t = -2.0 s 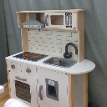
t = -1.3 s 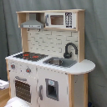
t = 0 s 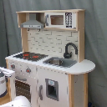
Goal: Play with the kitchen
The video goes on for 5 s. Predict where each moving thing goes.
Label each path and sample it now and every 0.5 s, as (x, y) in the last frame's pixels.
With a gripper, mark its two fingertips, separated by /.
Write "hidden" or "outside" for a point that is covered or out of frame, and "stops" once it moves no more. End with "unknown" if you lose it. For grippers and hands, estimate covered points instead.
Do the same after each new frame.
white robot gripper: (13, 71)/(4, 68) (15, 68)/(6, 66) (15, 67)/(8, 65) (14, 67)/(9, 65) (13, 67)/(11, 66) (13, 67)/(11, 66) (13, 67)/(11, 65) (13, 67)/(11, 65) (13, 67)/(11, 65) (13, 67)/(11, 65) (13, 70)/(10, 64)

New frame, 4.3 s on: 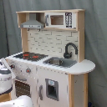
white robot gripper: (13, 67)/(11, 65) (13, 69)/(10, 65) (14, 72)/(8, 64) (11, 74)/(5, 65) (9, 76)/(2, 67) (7, 78)/(1, 69) (6, 79)/(0, 73) (5, 81)/(0, 76) (4, 82)/(0, 79) (3, 84)/(0, 81) (3, 84)/(0, 83)

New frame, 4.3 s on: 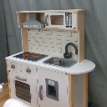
white robot gripper: (3, 83)/(0, 81) (3, 84)/(0, 82) (3, 85)/(0, 83) (2, 86)/(0, 84) (2, 86)/(0, 86) (3, 87)/(0, 86) outside outside outside outside outside

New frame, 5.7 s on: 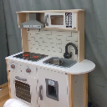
white robot gripper: (2, 88)/(0, 96) (2, 89)/(1, 98) (3, 89)/(1, 100) (8, 86)/(7, 96) (13, 82)/(13, 93) (16, 79)/(18, 90) (19, 77)/(19, 89) (22, 75)/(22, 87) (23, 75)/(23, 86) (23, 76)/(23, 84) (22, 78)/(21, 84)

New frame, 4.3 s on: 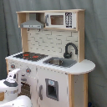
white oven door with window and grey handle: (23, 91) (22, 91) (21, 92) (19, 92) (18, 92) (17, 93) (15, 93) (13, 93) (11, 93) stops
white robot gripper: (24, 76)/(23, 84) (22, 77)/(22, 84) (21, 79)/(20, 83) (19, 80)/(19, 83) (17, 81)/(17, 83) (16, 81)/(15, 83) (14, 81)/(14, 84) (11, 81)/(11, 84) (9, 81)/(9, 84) (8, 81)/(8, 84) (8, 80)/(8, 87)

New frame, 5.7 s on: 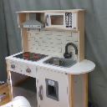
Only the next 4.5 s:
white robot gripper: (4, 82)/(5, 94) (1, 80)/(2, 92) (0, 79)/(1, 89) outside outside outside outside outside outside outside

